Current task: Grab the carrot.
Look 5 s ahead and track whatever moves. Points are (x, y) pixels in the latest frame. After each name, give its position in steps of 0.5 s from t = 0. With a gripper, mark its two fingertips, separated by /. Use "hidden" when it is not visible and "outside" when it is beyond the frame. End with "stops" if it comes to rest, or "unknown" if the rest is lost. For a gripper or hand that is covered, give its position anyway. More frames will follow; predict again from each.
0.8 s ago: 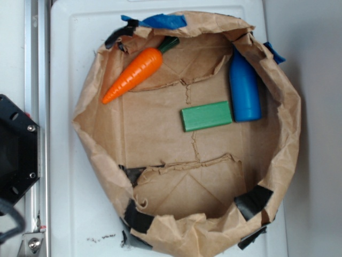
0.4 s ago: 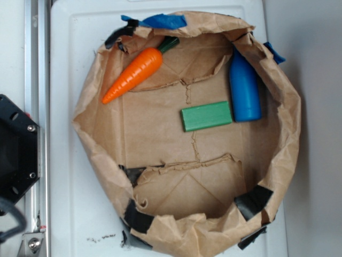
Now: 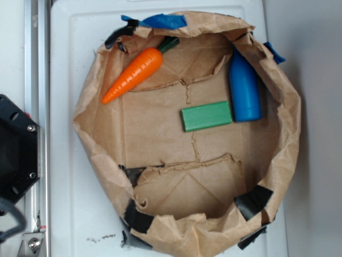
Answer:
orange toy carrot: (139, 70) (139, 70) hidden hidden hidden (139, 70) (143, 69) (146, 68) (150, 67) (156, 66) (159, 67)
robot's right gripper: outside outside (115, 113)/(141, 185) (159, 112)/(189, 165) (158, 103)/(186, 149) (138, 72)/(165, 116) (136, 67)/(162, 112) (136, 67)/(162, 112) (142, 61)/(167, 102) (139, 48)/(163, 87) (144, 47)/(162, 81)

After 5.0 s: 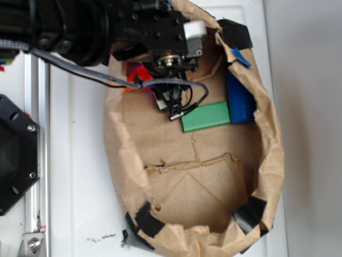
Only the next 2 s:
orange toy carrot: (159, 67) (156, 74) (175, 107) (179, 126) (181, 138)
robot's right gripper: (144, 47)/(162, 81) (144, 50)/(157, 80) (174, 87)/(181, 124) (167, 121)/(164, 167) (193, 98)/(194, 143)

